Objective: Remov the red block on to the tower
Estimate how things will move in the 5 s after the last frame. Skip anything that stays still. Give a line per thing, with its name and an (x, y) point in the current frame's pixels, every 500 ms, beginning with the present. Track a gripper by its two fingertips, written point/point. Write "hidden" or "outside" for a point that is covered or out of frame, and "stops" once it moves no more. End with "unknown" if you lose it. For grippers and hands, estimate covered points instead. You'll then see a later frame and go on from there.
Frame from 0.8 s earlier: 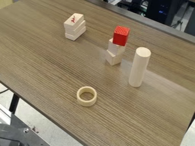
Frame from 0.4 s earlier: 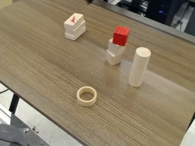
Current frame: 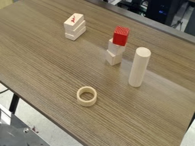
red cube block: (121, 36) (121, 36) (121, 36) (121, 36) (121, 36) (121, 36) (121, 36) (122, 32) (124, 24) (108, 17) (95, 24)
black robot gripper: outside outside (120, 11)/(144, 20) (117, 18)/(142, 27) (113, 26)/(138, 34) (110, 28)/(134, 36) (110, 34)/(131, 41) (112, 33)/(130, 39) (114, 26)/(130, 31) (98, 18)/(112, 23) (86, 24)/(98, 30)

